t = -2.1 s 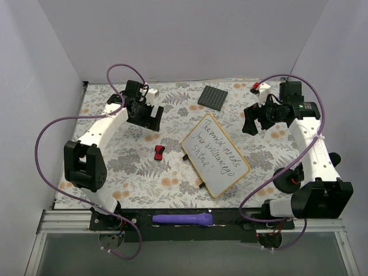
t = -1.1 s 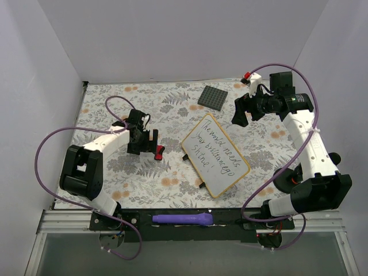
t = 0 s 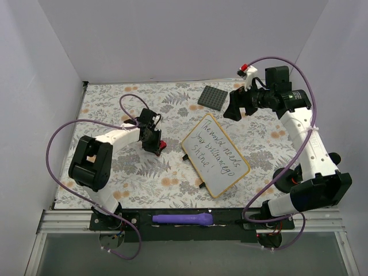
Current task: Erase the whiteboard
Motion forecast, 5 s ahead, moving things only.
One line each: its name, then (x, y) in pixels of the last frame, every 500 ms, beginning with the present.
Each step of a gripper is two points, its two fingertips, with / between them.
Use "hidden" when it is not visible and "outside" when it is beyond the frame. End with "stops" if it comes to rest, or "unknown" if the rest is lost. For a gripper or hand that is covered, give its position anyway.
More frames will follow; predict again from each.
red and black eraser: (160, 147) (182, 120) (192, 123) (195, 123) (194, 121) (194, 120) (196, 119) (198, 116) (196, 120) (194, 129) (197, 127)
robot's left gripper: (158, 153)/(159, 153) (179, 127)/(180, 128) (190, 130)/(190, 132) (191, 129)/(192, 130) (191, 126)/(192, 128) (180, 109)/(190, 121) (191, 113)/(198, 124) (197, 119)/(199, 122) (194, 127)/(195, 129) (192, 134)/(193, 135) (195, 132)/(196, 133)
robot's right gripper: (224, 114)/(238, 105) (203, 120)/(211, 109) (192, 122)/(197, 112) (193, 118)/(194, 115) (194, 121)/(194, 121) (196, 121)/(196, 121) (198, 119)/(198, 119) (198, 118)/(198, 118) (207, 112)/(212, 110) (220, 130)/(227, 126) (222, 132)/(224, 131)

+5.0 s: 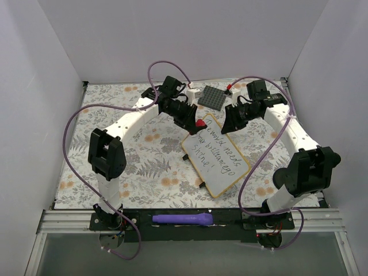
red and black eraser: (197, 126) (201, 123) (203, 121) (203, 124) (199, 133) (202, 124) (203, 129) (209, 125) (200, 124) (208, 140) (204, 130)
robot's left gripper: (195, 132)/(197, 132) (200, 127)/(202, 128) (194, 142)/(195, 143) (206, 120)/(208, 120) (197, 137)/(199, 138) (200, 131)/(202, 131) (201, 135)/(203, 136) (209, 131)/(210, 132) (199, 130)/(201, 130) (206, 146)/(208, 147) (203, 136)/(204, 136)

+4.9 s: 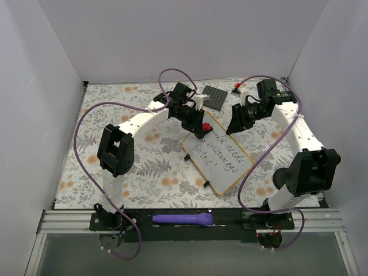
red and black eraser: (204, 130) (207, 131) (212, 143) (206, 132) (205, 134) (214, 145) (204, 133) (217, 143) (211, 130) (223, 152) (223, 150)
robot's left gripper: (202, 136)/(204, 137) (205, 136)/(207, 137) (210, 149)/(212, 150) (199, 129)/(201, 130) (212, 155)/(213, 156) (209, 144)/(210, 145) (201, 138)/(203, 138) (220, 156)/(222, 156) (208, 134)/(210, 135) (215, 151)/(217, 152) (214, 144)/(216, 144)
robot's right gripper: (226, 132)/(229, 131) (231, 141)/(235, 139) (233, 143)/(233, 143) stops

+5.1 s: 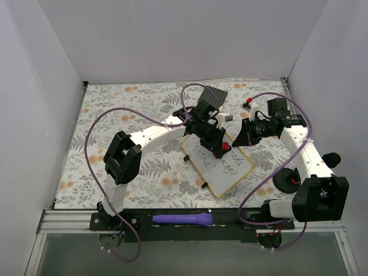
red and black eraser: (223, 150) (222, 153) (224, 157) (230, 160) (233, 162) (233, 160) (237, 163) (236, 166) (230, 169) (229, 168) (223, 152)
robot's left gripper: (220, 154)/(221, 155) (222, 161)/(224, 161) (223, 165)/(225, 165) (227, 163)/(229, 164) (226, 162)/(228, 162) (233, 171)/(236, 172) (233, 163)/(235, 164) (231, 168)/(233, 169) (226, 172)/(228, 173) (216, 149)/(218, 150) (220, 157)/(222, 158)

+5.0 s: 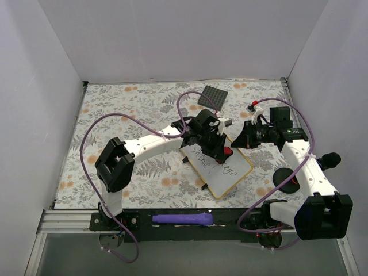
red and black eraser: (225, 155) (201, 134) (192, 139) (188, 144) (195, 140) (201, 139) (203, 137) (208, 146) (209, 143) (208, 155) (215, 161)
robot's left gripper: (222, 159)/(224, 160) (194, 136)/(196, 137) (189, 143)/(191, 144) (191, 138)/(192, 139) (188, 153)/(189, 153) (198, 145)/(200, 146) (201, 142)/(203, 143) (201, 159)/(202, 160) (201, 155)/(202, 156) (210, 153)/(211, 154) (213, 167)/(214, 169)
robot's right gripper: (232, 144)/(232, 144) (229, 152)/(235, 151) (231, 152)/(231, 152) stops

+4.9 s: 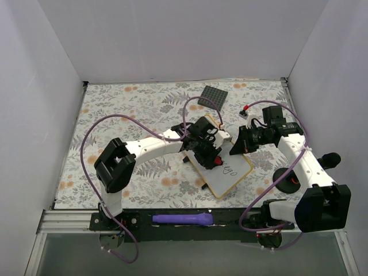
red and black eraser: (214, 162) (218, 155) (219, 153) (217, 151) (208, 146) (212, 152) (198, 135) (220, 159) (226, 167) (215, 158) (229, 179)
robot's left gripper: (211, 166)/(212, 168) (211, 156)/(216, 162) (212, 151)/(218, 158) (217, 155)/(218, 156) (206, 148)/(207, 149) (210, 154)/(212, 156) (197, 137)/(198, 138) (214, 153)/(215, 154) (219, 165)/(220, 166) (214, 161)/(215, 162) (225, 177)/(226, 179)

